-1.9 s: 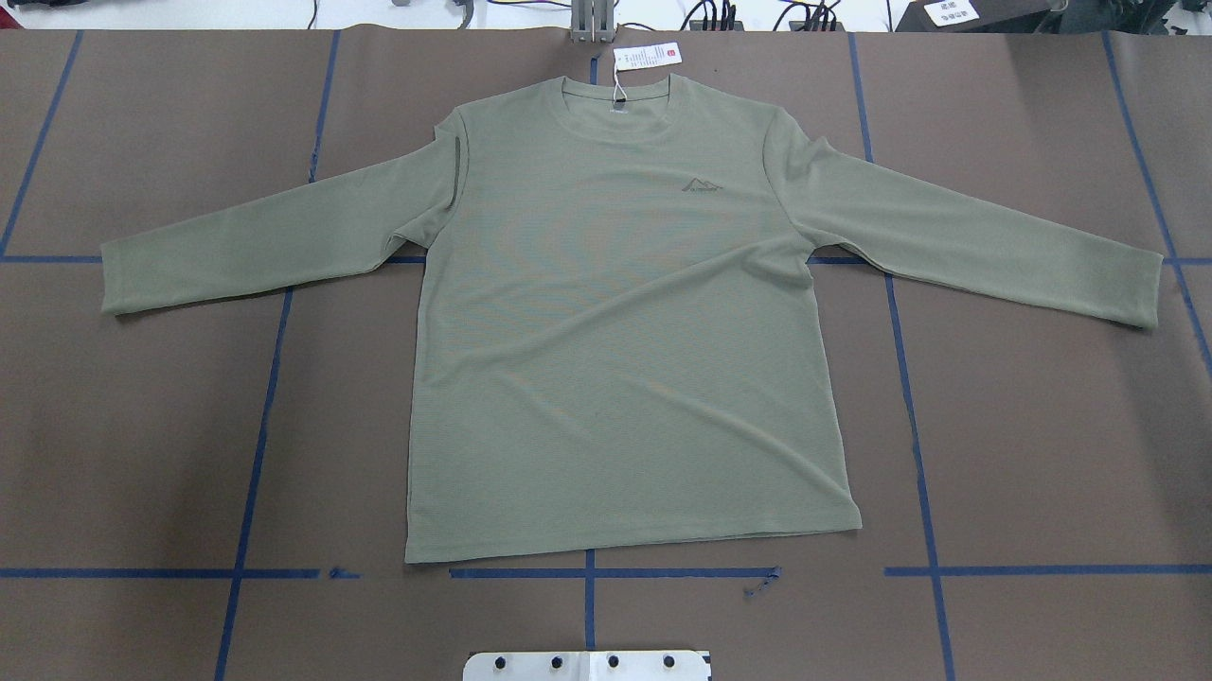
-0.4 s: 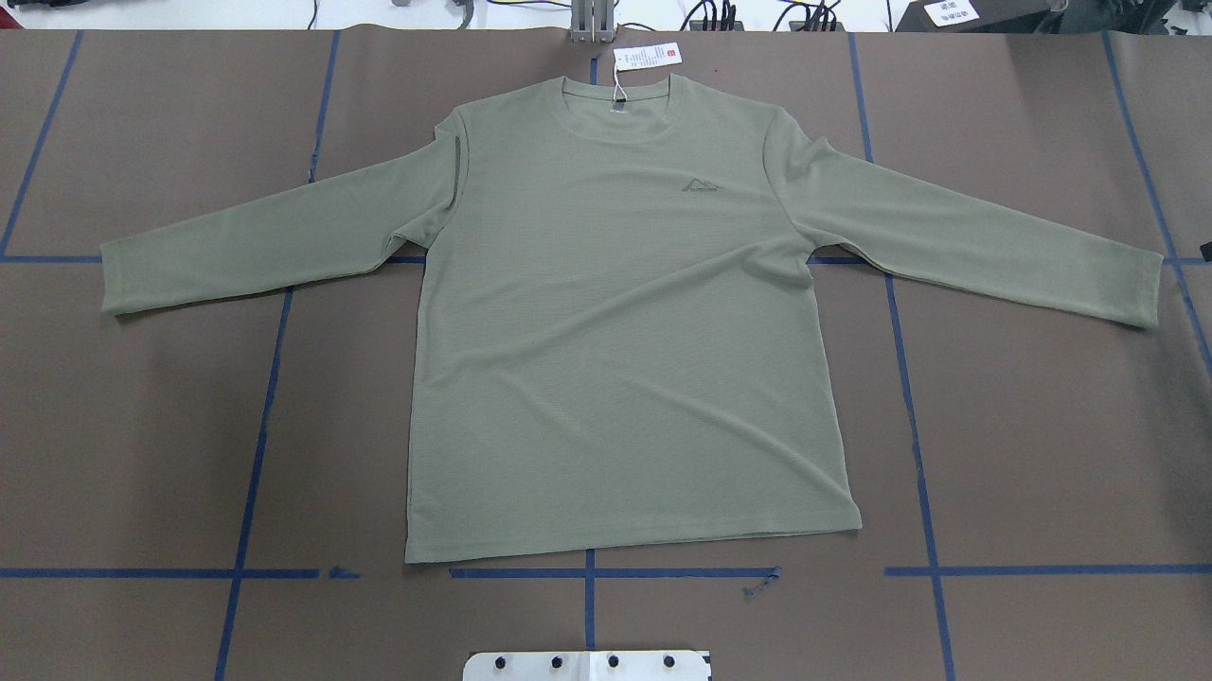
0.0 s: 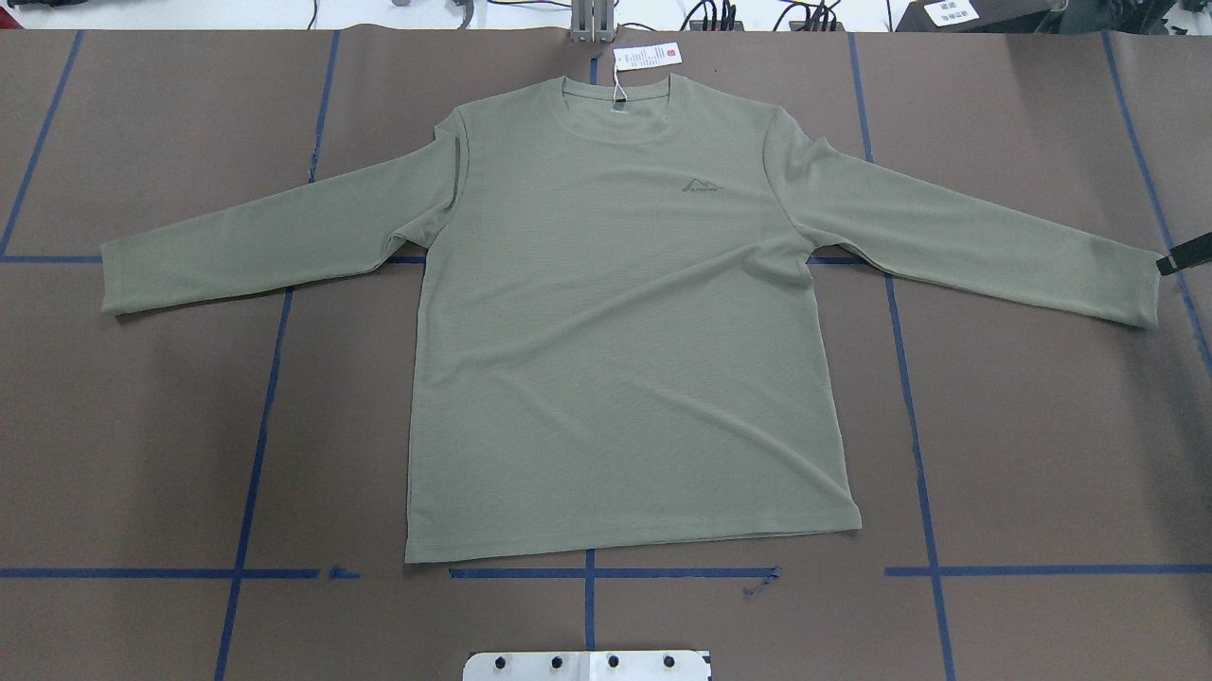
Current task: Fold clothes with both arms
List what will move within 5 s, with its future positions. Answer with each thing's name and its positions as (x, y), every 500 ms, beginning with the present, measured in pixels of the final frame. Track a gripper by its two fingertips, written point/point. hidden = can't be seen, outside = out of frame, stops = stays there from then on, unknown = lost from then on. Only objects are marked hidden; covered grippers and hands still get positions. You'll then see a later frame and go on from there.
green long-sleeve shirt: (627, 310) (627, 310) (627, 310) (627, 310) (627, 310) (627, 308) (623, 308) (606, 311) (587, 313) (575, 315) (573, 316)
robot's right gripper: (1154, 271)/(1210, 257) (1138, 289)/(1194, 276) (1119, 304)/(1173, 289) (1123, 312)/(1175, 297) (1124, 305)/(1159, 295) (1139, 290)/(1142, 289) (1114, 248)/(1117, 248) (925, 184)/(928, 184) (677, 139)/(681, 139) (535, 189)/(540, 189) (474, 215)/(479, 215)

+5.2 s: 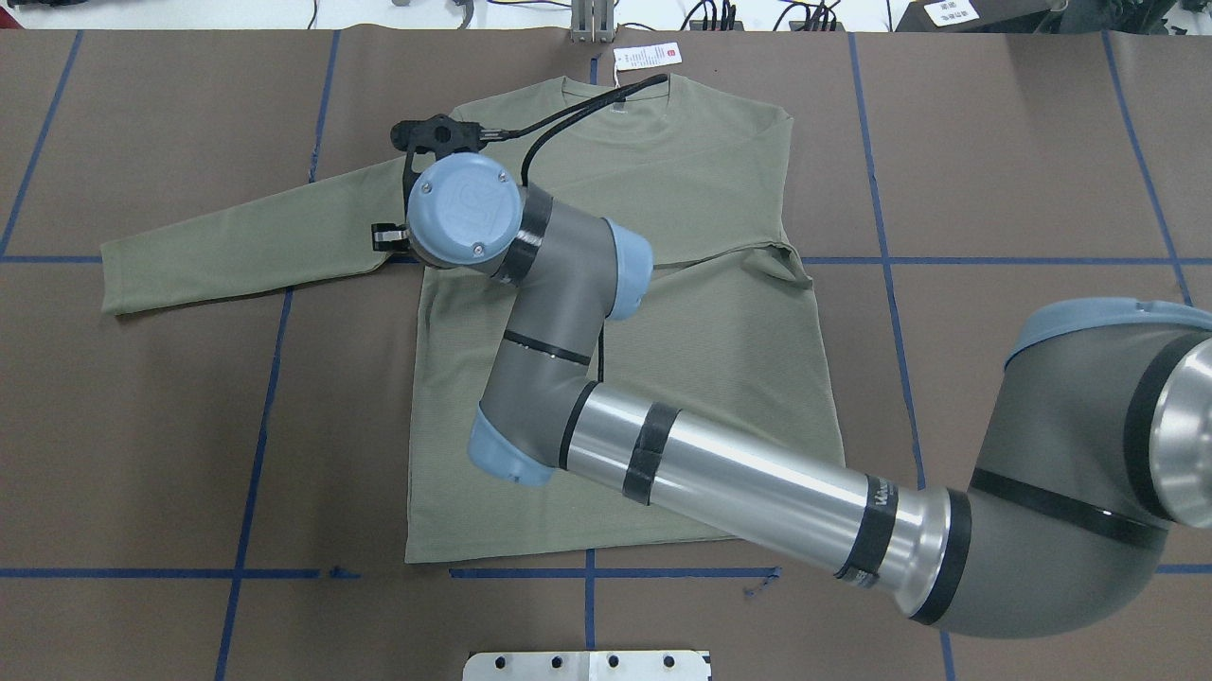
robot's left gripper: outside outside outside/(23, 192) (52, 224)/(122, 223) (66, 257)/(136, 249) (75, 276)/(144, 270) (84, 281)/(151, 276) (87, 281)/(152, 276) (97, 278)/(150, 274) stops
robot's right gripper: (422, 242)/(443, 242) (393, 261)/(466, 256) (495, 205)/(568, 207) (741, 179)/(814, 176) (943, 155)/(1015, 151) (1000, 174)/(1072, 167) stops

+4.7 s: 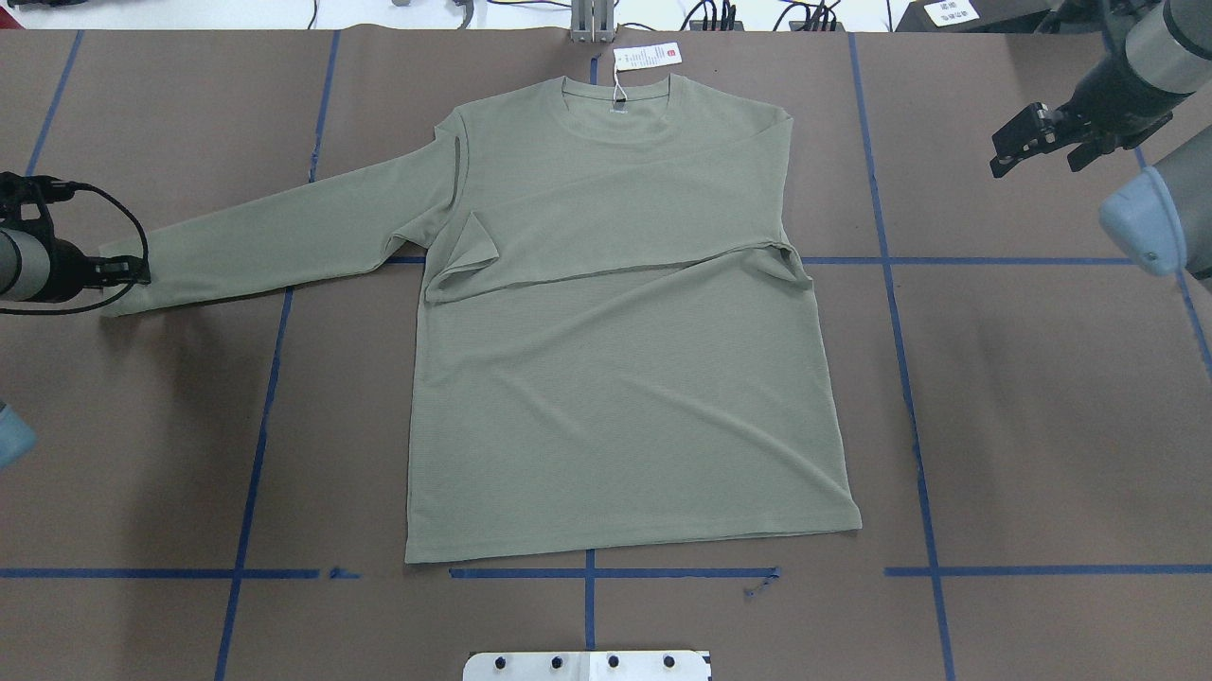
green long-sleeve shirt: (572, 316) (573, 316) (576, 316) (580, 316) (593, 316) (616, 323) stops
robot's left gripper: (100, 279)/(144, 276) (113, 277)/(140, 275) (138, 263)/(140, 263) (180, 205)/(183, 205) (282, 124)/(285, 124) (465, 98)/(468, 97) (676, 176)/(678, 174) (716, 207)/(718, 205) (777, 273)/(793, 263) (725, 276)/(792, 245) (621, 259)/(688, 238)
robot's right gripper: (995, 171)/(1067, 165) (996, 173)/(1068, 166) (998, 175)/(1070, 168) (1021, 182)/(1094, 176) (1091, 217)/(1167, 216) (1121, 242)/(1198, 242) (1128, 248)/(1205, 249) (1128, 249)/(1206, 249) (1126, 247)/(1204, 249) (1119, 242)/(1196, 243) (1049, 257)/(1122, 263)

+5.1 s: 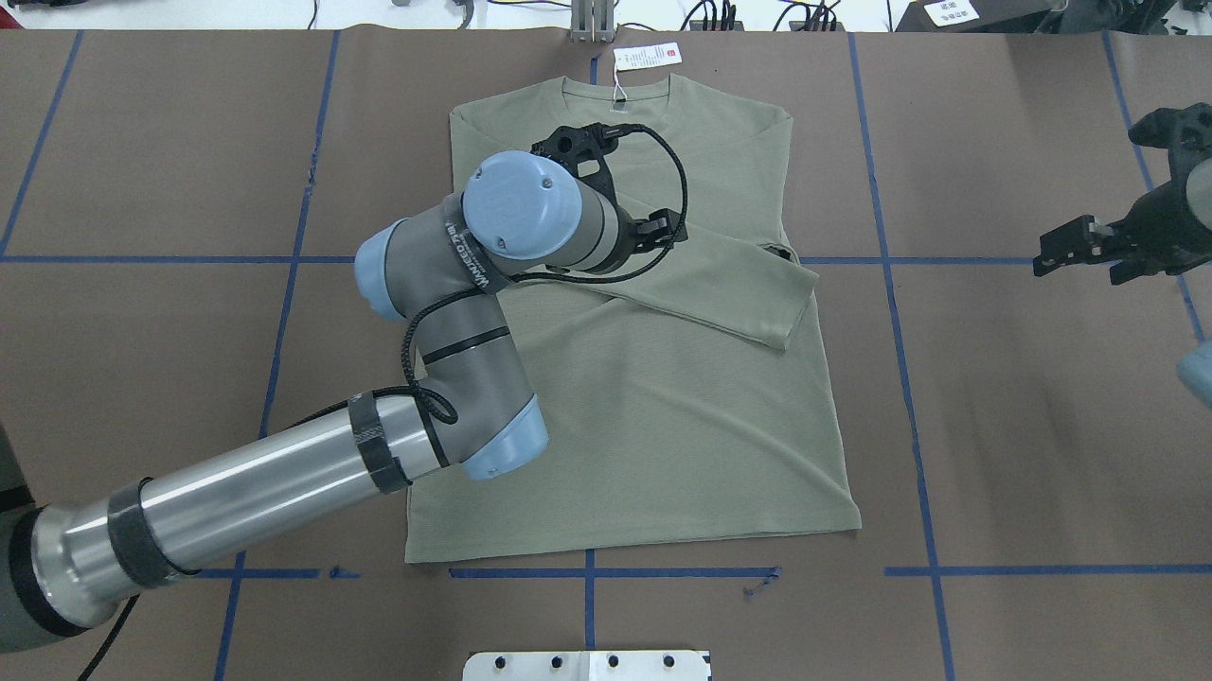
robot's left gripper: (600, 259)/(668, 242) (465, 295)/(534, 296) (394, 317)/(463, 324) (386, 320)/(455, 326) (387, 320)/(456, 326) (386, 319)/(456, 325) (386, 317)/(455, 323) (386, 317)/(456, 323) (382, 345)/(451, 345) (392, 444)/(463, 432) (390, 526)/(464, 508)
robot's right gripper: (1037, 270)/(1108, 277) (934, 373)/(1008, 382) (836, 463)/(909, 465) (823, 497)/(891, 495) (820, 504)/(881, 501) (820, 507)/(873, 505) (825, 510)/(855, 509) (834, 509)/(843, 509) (830, 494)/(832, 494) (827, 476)/(830, 476) (826, 468)/(828, 468)

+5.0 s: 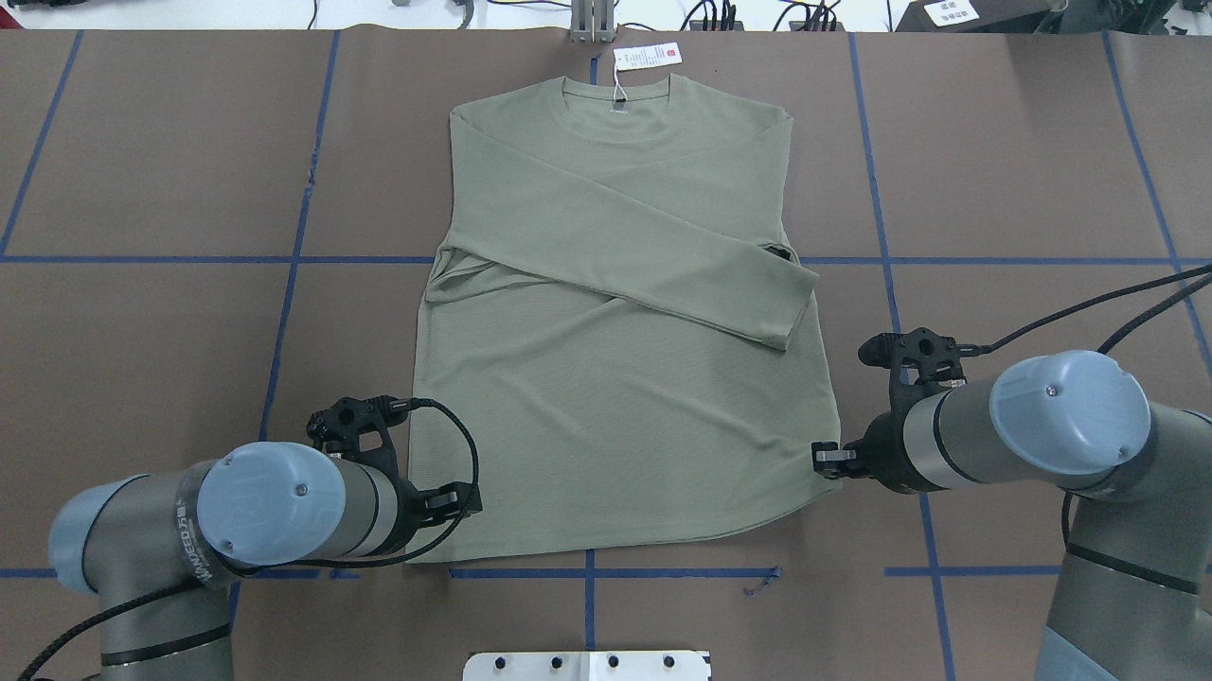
green long-sleeve shirt: (621, 325) (621, 325) (621, 325) (621, 325) (621, 328) (620, 335) (619, 342) (624, 412) (622, 436) (630, 370) (623, 347)
robot's left gripper: (390, 523)/(464, 505) (386, 534)/(457, 516) (392, 537)/(454, 520) (398, 551)/(453, 536) (407, 551)/(445, 541) (427, 546)/(430, 546) (406, 555)/(410, 555) (388, 646)/(392, 645) (372, 673)/(376, 673) (386, 522)/(390, 522) (397, 359)/(400, 359)
robot's right gripper: (827, 469)/(829, 469) (825, 465)/(827, 465) (826, 462)/(829, 462) (828, 460)/(830, 460) (828, 458)/(830, 458) (830, 458)/(832, 458) (857, 495)/(859, 496) (878, 612)/(880, 612) (890, 625)/(893, 626) (871, 455)/(873, 455) (815, 314)/(817, 314)

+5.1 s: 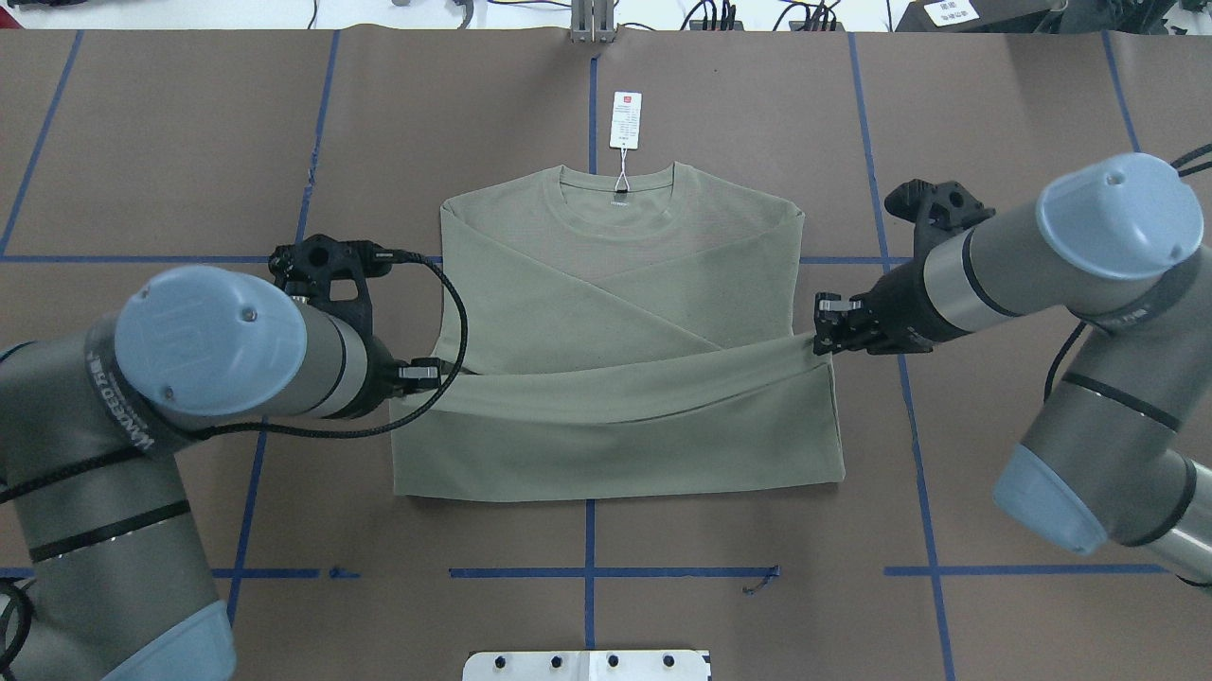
green long-sleeve shirt: (621, 344) (622, 307) stops
robot's left gripper: (396, 344)/(400, 344) (401, 273)/(405, 273) (408, 206)/(412, 206) (410, 190)/(413, 189) (414, 188)/(418, 188) (426, 187)/(429, 187) (407, 187)/(451, 182) (391, 182)/(459, 175) stops
robot's right gripper: (816, 291)/(818, 291) (827, 191)/(829, 192) (813, 176)/(815, 177) (806, 196)/(808, 197) (802, 194)/(803, 195) (799, 190)/(800, 190) (791, 187)/(809, 193) (777, 226)/(835, 243) (777, 333)/(842, 350) (790, 372)/(856, 387) (793, 385)/(845, 395)

